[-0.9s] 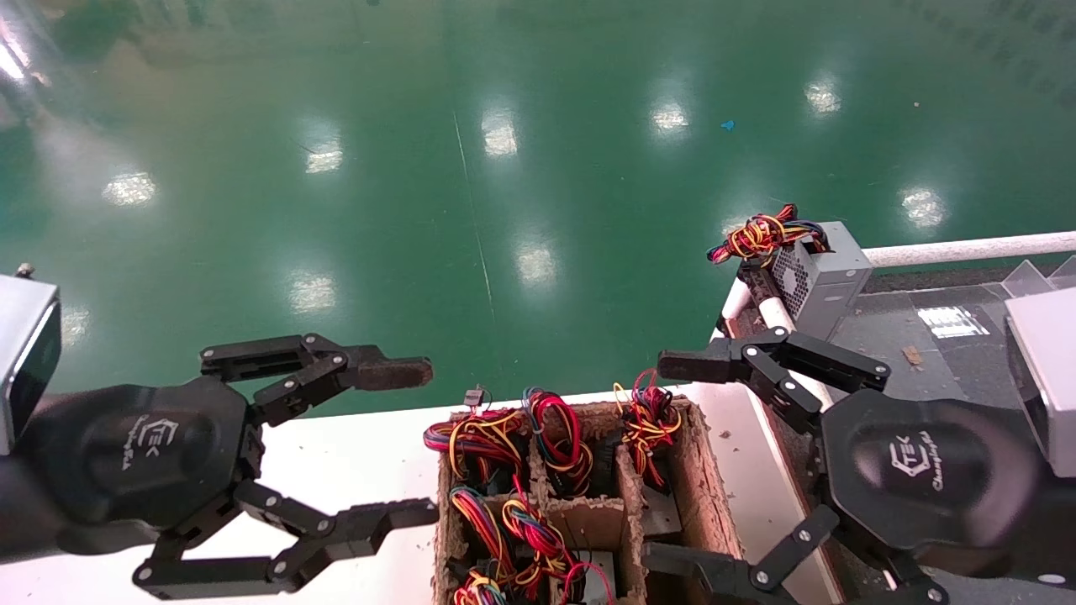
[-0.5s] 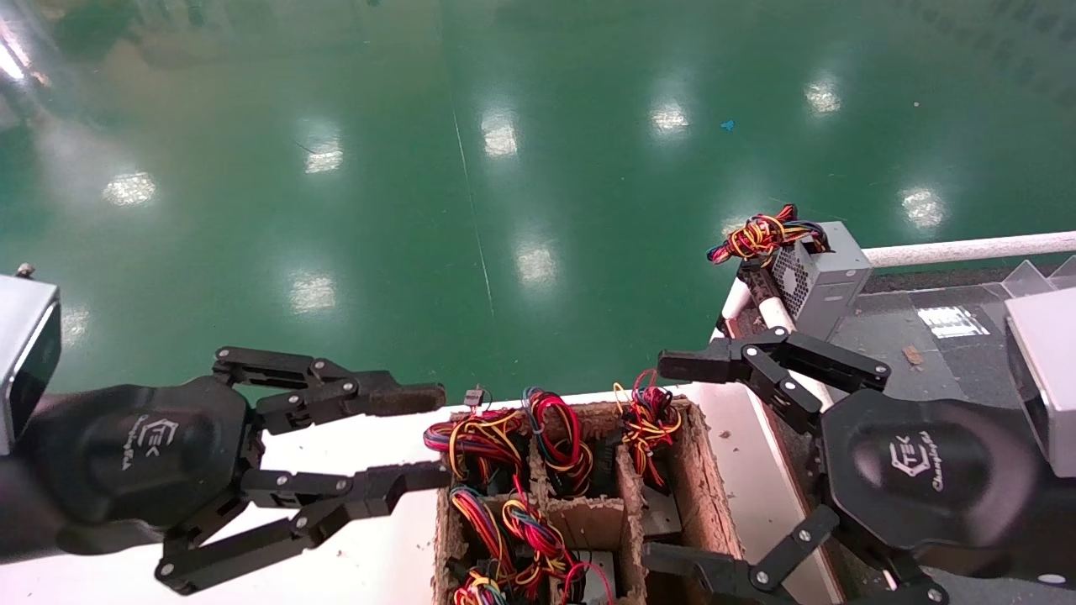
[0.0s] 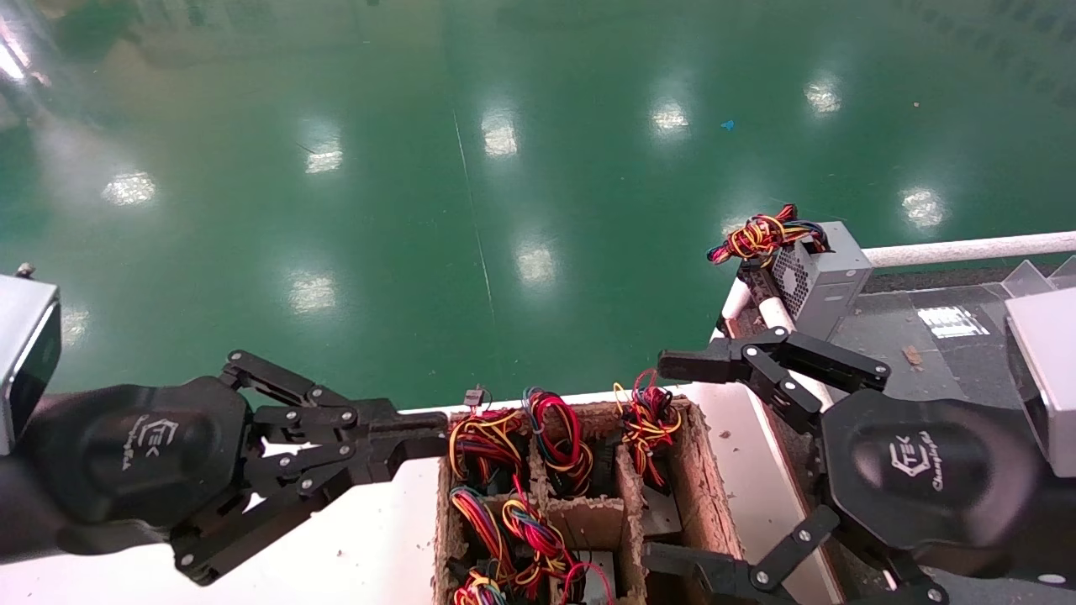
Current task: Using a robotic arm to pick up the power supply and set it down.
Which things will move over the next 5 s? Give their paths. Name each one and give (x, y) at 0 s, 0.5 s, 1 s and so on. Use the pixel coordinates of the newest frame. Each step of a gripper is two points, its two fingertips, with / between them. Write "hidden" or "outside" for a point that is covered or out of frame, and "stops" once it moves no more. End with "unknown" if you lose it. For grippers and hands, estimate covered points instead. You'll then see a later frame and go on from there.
gray power supply with colored cables: (651, 484) (651, 484) (651, 484) (651, 484) (652, 482) (654, 479) (672, 445) (752, 291) (833, 137) (883, 180) (925, 272)
robot's left gripper: (442, 455)/(440, 426) (442, 446)/(441, 433) (440, 469)/(437, 413) (427, 513)/(423, 380) (410, 545)/(407, 361) stops
robot's right gripper: (653, 580)/(654, 424) (652, 577)/(654, 424) (628, 514)/(647, 411) (620, 463)/(648, 397) (616, 465)/(638, 418) (612, 458)/(622, 436) (637, 403)/(643, 390) (729, 167)/(739, 150) outside outside (1013, 147)/(1029, 135)

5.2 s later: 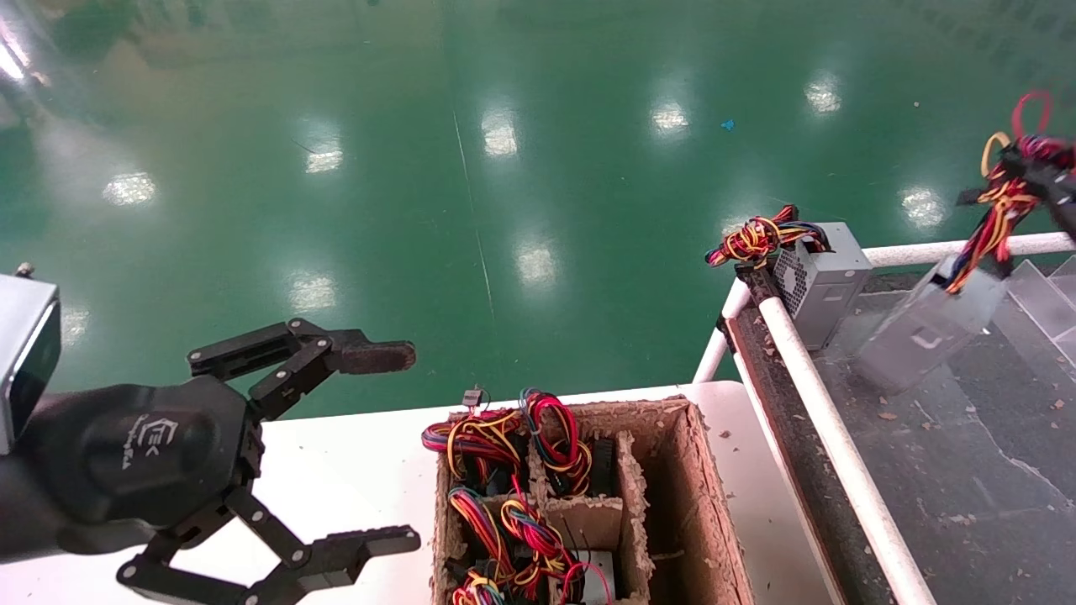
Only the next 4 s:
gray power supply with colored cables: (941, 309) (894, 295) (878, 268) stops
robot's right gripper: (979, 175)/(993, 164) (915, 168)/(928, 158) (863, 155)/(874, 146) (851, 160)/(863, 151) (837, 172)/(861, 153) (793, 203)/(834, 163) (746, 252)/(790, 190) (697, 340)/(728, 255) (660, 494)/(672, 366)

